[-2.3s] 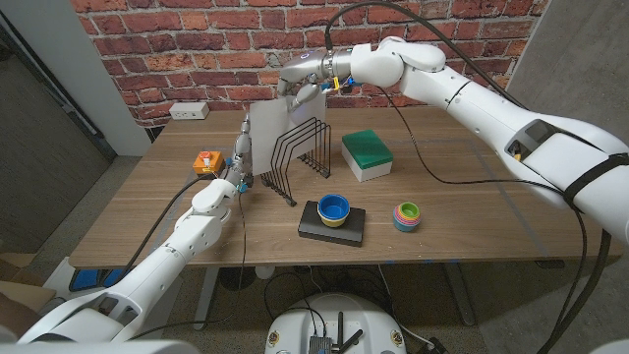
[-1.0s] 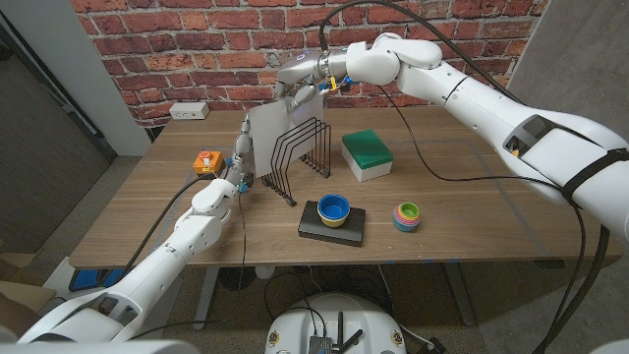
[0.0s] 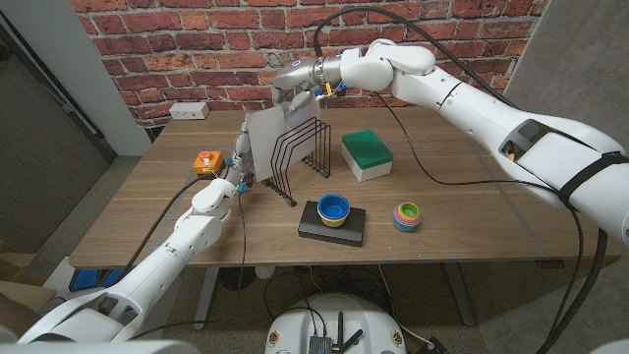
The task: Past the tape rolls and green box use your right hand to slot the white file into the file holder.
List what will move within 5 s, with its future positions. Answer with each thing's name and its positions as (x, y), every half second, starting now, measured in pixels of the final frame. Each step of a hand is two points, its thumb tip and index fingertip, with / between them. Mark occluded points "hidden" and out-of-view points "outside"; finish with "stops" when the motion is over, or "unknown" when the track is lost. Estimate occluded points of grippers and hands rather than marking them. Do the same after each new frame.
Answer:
right robot hand: (286, 117)/(278, 112) (288, 118)/(279, 114) (291, 119)/(279, 116) (293, 121)/(278, 117) (295, 123)/(276, 117) (297, 125)/(274, 114) (298, 124)/(274, 111) (300, 123)/(274, 108) (302, 123)/(276, 104) (305, 120)/(284, 95) (311, 117)/(296, 93)

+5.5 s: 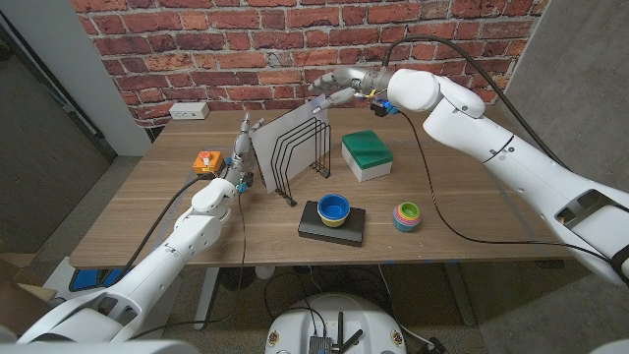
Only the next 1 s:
right robot hand: (313, 111)/(310, 88) (328, 106)/(329, 88) (342, 101)/(348, 88)

